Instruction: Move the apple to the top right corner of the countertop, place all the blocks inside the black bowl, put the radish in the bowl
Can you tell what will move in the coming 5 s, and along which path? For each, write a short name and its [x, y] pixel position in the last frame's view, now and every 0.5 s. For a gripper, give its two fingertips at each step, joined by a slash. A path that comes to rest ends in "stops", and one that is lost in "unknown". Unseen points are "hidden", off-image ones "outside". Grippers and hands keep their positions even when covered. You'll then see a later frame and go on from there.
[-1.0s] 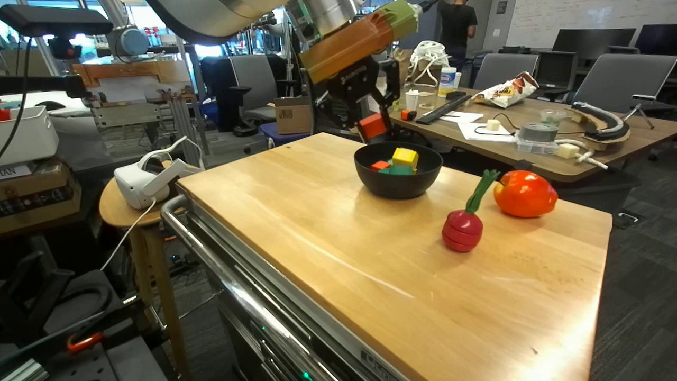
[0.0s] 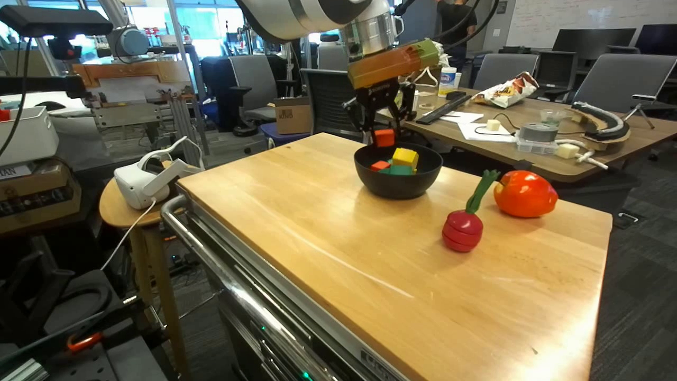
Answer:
red-orange block: [384, 138] [381, 156] stops
red toy radish with green leaves: [468, 217] [468, 217] [468, 217] [468, 217] [468, 217] [467, 217] [465, 218] [461, 206] [425, 123] [397, 97] [381, 128]
gripper: [397, 138]/[376, 146] [440, 118]/[391, 136] [446, 149]/[385, 160] [453, 160]/[391, 170] [507, 176]/[439, 176] [497, 179]/[439, 173] [482, 216]/[452, 209] [469, 213]/[465, 212] [443, 106]/[439, 107] [394, 79]/[392, 79] [383, 122]/[381, 122]

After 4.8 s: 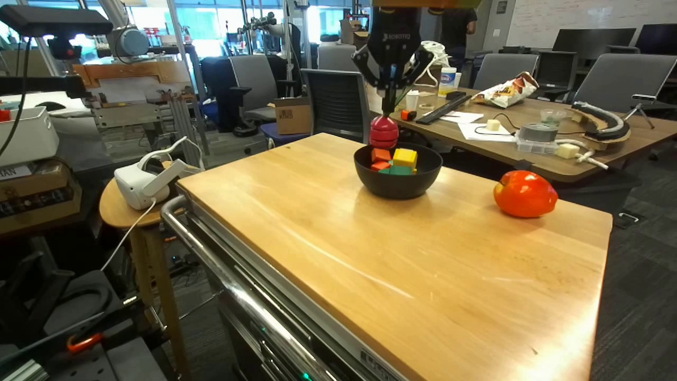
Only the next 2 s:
red toy radish with green leaves: [386, 122] [374, 138] [366, 148] stops
gripper: [388, 113]/[386, 113] [383, 126]/[380, 126] [451, 96]/[416, 103] [505, 77]/[438, 100] [502, 78]/[435, 100]

